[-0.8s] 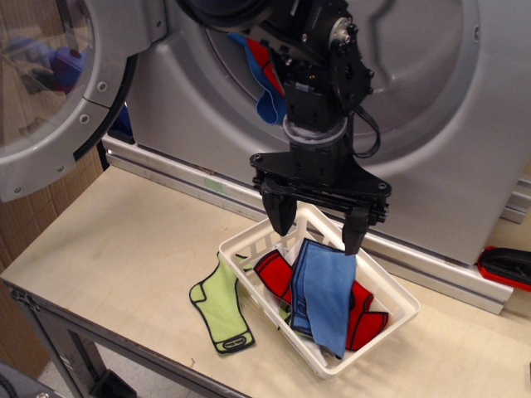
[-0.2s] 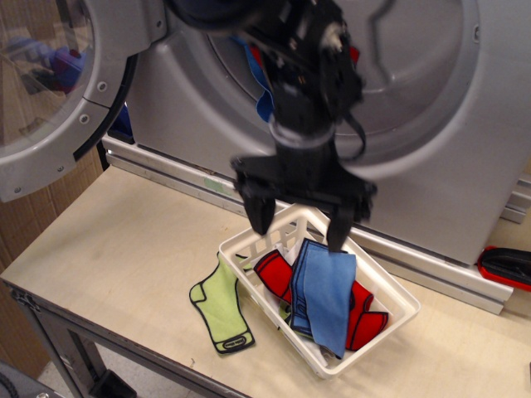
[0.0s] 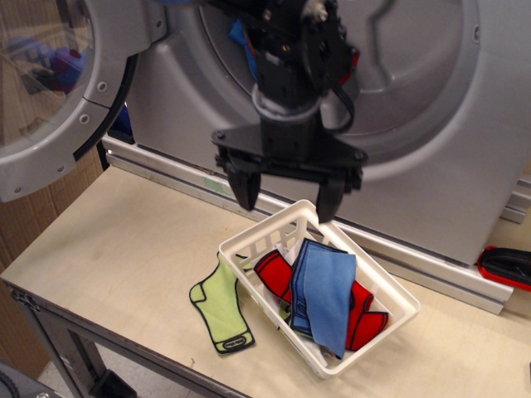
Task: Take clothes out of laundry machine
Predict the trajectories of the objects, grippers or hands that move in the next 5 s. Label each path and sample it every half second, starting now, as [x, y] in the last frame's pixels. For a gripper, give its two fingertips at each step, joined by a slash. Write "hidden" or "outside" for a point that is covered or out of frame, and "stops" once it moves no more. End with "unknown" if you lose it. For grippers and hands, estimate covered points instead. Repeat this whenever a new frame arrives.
red sock: [299, 63] [299, 63] [299, 63] [300, 62] [306, 59] [308, 60] [300, 67] [288, 69] [348, 172] [360, 249] [337, 274]
blue sock: [276, 80] [276, 80] [276, 80] [277, 79] [281, 74] [285, 72] [278, 78] [261, 80] [317, 180] [326, 259] [305, 287]
black gripper: [248, 210]/[323, 222] [236, 148]/[309, 156] [239, 108]/[308, 108] [248, 86]/[312, 81] [262, 87]/[320, 81] [279, 90]/[312, 87] [280, 99]/[292, 99] [266, 102]/[277, 103] [319, 204]/[331, 205] [329, 281]/[341, 282] [309, 294]/[333, 294]

